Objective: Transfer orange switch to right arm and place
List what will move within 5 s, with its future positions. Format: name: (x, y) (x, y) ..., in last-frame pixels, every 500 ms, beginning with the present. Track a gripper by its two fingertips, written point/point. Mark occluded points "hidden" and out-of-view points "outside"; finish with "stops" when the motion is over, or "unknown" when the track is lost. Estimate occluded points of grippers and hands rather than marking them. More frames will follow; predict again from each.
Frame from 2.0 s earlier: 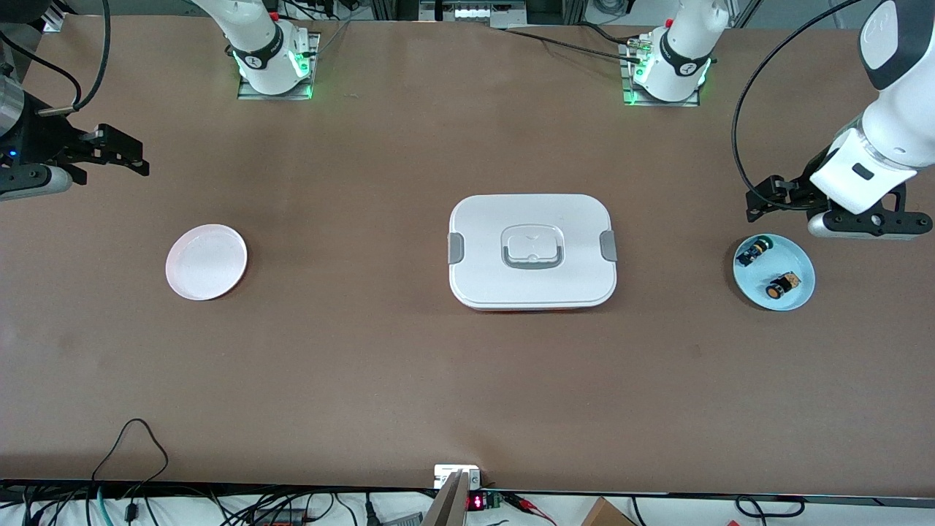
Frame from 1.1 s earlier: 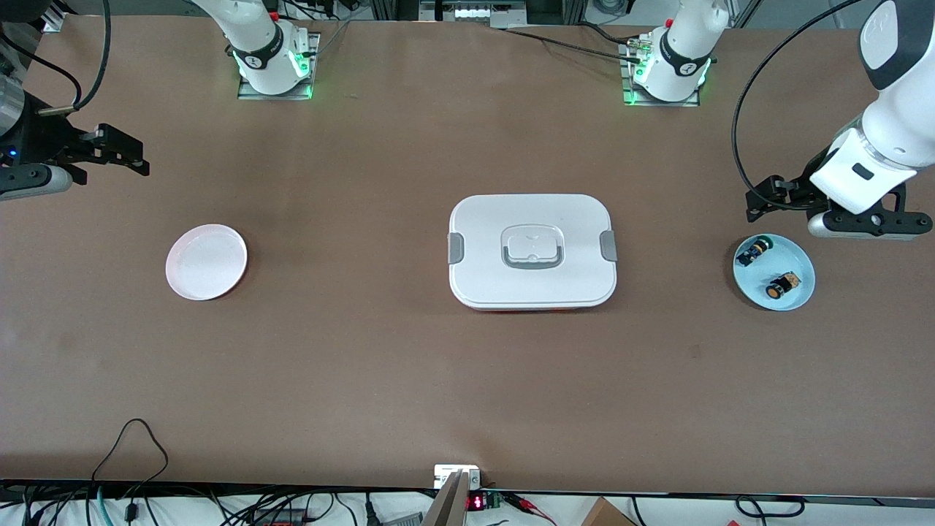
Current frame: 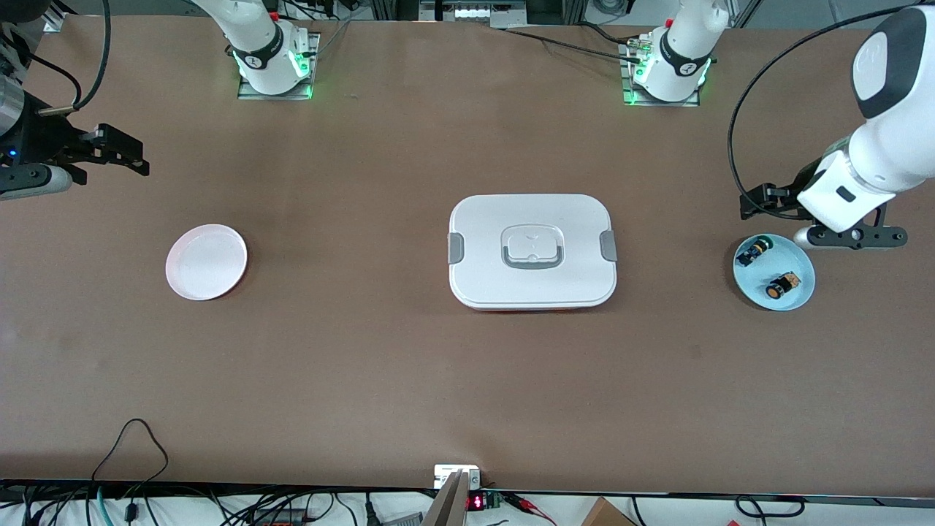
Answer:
robot's left gripper: (744, 214)/(796, 215) (771, 231)/(821, 224) (798, 274)/(836, 251) (804, 288)/(836, 265) (794, 302)/(823, 281) (784, 300)/(813, 280) (780, 298)/(809, 278) (773, 294)/(802, 275) (768, 292)/(795, 273) (770, 292)/(792, 277) (781, 288)/(806, 273)

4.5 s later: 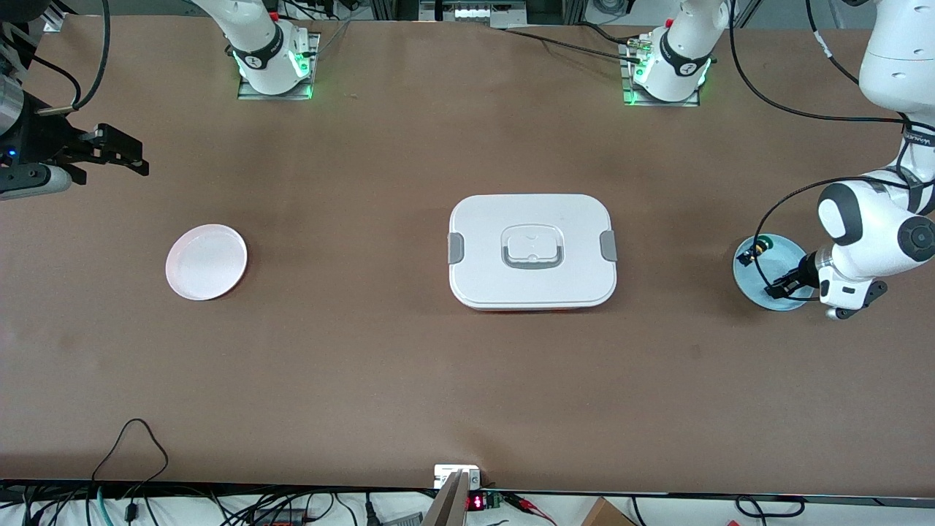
orange and black switch: (783, 285) (776, 280) (769, 274) (761, 269) (716, 256) (666, 236) (609, 227) (554, 222) (501, 219) (451, 216) (449, 216)
robot's left gripper: (770, 292)/(791, 277) (780, 289)/(804, 274) (782, 275)/(812, 262) (752, 268)/(784, 260) (702, 254)/(735, 250) (648, 230)/(678, 237) (596, 205)/(616, 229) (551, 206)/(556, 244) (493, 198)/(490, 242) (441, 195)/(442, 238) (439, 195)/(440, 238)
robot's right gripper: (85, 179)/(143, 171) (85, 179)/(143, 171) (85, 179)/(143, 171) (85, 179)/(143, 171) (85, 179)/(143, 171) (85, 179)/(142, 171) (84, 181)/(142, 173) (100, 183)/(157, 173) (212, 196)/(244, 179) (300, 211)/(307, 202) (372, 218)/(376, 217)

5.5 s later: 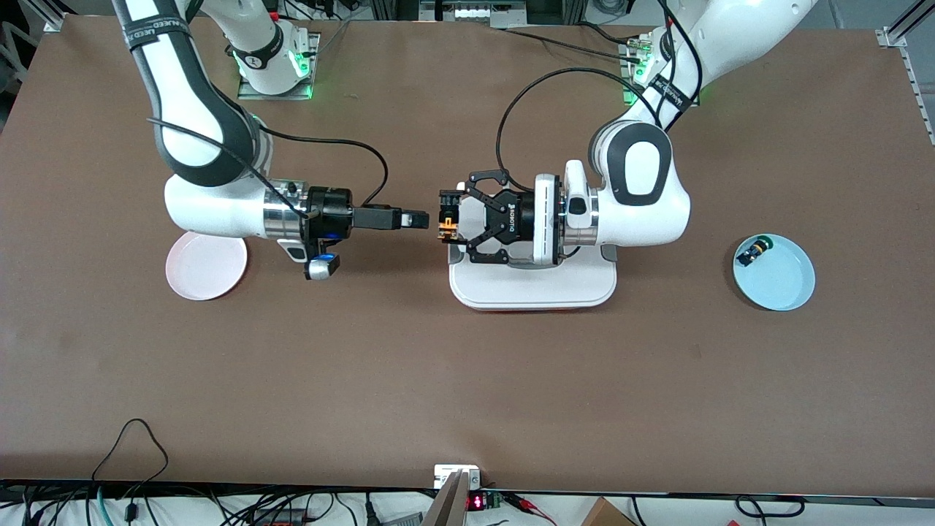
orange and black switch: (449, 216) (449, 216) (449, 216) (449, 216) (449, 217) (449, 219) (448, 220) (446, 221) (440, 222) (414, 227) (367, 227)
robot's left gripper: (439, 196)/(440, 239) (439, 196)/(440, 239) (439, 196)/(440, 239) (439, 196)/(440, 239) (439, 197)/(440, 239) (444, 190)/(445, 246) (447, 194)/(449, 250) (457, 192)/(456, 249) (519, 189)/(513, 243) (563, 186)/(563, 235) (627, 186)/(645, 227)
robot's right gripper: (426, 219)/(430, 222) (445, 218)/(446, 225) (454, 218)/(457, 223) (456, 219)/(458, 224) (457, 219)/(459, 224) (460, 220)/(461, 223) (459, 220)/(461, 223) (456, 222)/(457, 226) (455, 224)/(456, 227) (427, 229)/(425, 233) (378, 226)/(374, 229)

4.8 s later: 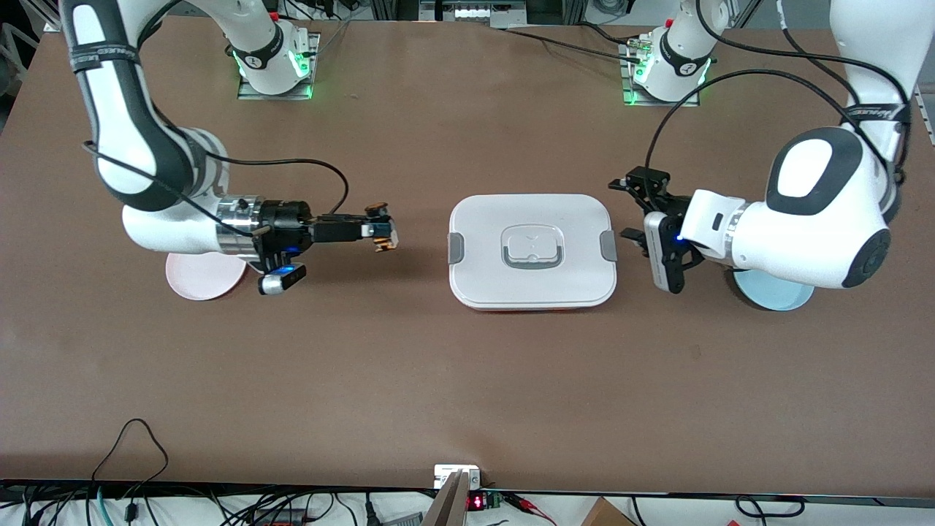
orange and black switch: (381, 229) (335, 221) (294, 213) (264, 202) (235, 200) (211, 200) (203, 206) (196, 212) (191, 219) (195, 232) (200, 244)
robot's left gripper: (610, 185)/(620, 229) (655, 189)/(691, 222) (695, 200)/(749, 224) (754, 221)/(817, 225) (760, 208)/(821, 214) (771, 209)/(833, 214) (766, 201)/(827, 207) (768, 194)/(827, 199) (765, 189)/(824, 194) (759, 188)/(819, 194) (756, 187)/(815, 193)
robot's right gripper: (395, 227)/(392, 230) (346, 219)/(342, 222) (302, 210)/(303, 211) (268, 200)/(274, 199) (235, 197)/(246, 194) (199, 201)/(214, 199) (165, 212)/(183, 212) (166, 222)/(186, 222) (184, 219)/(203, 220) (193, 232)/(211, 232) (192, 249)/(210, 249)

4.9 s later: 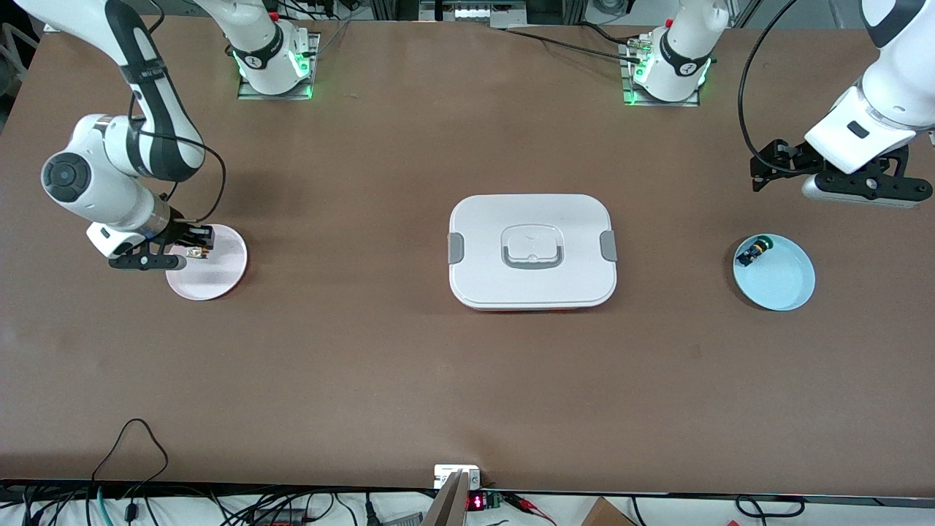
orange and black switch: (199, 243) (207, 252) (213, 260) stops
robot's right gripper: (190, 246)/(207, 246) (202, 260)/(219, 260) (203, 264)/(220, 264) (183, 262)/(221, 263) (159, 245)/(202, 244) (127, 200)/(178, 197) (84, 177)/(142, 175) (76, 172)/(134, 169) (80, 177)/(138, 174) (76, 184)/(134, 181) (85, 192)/(142, 188)

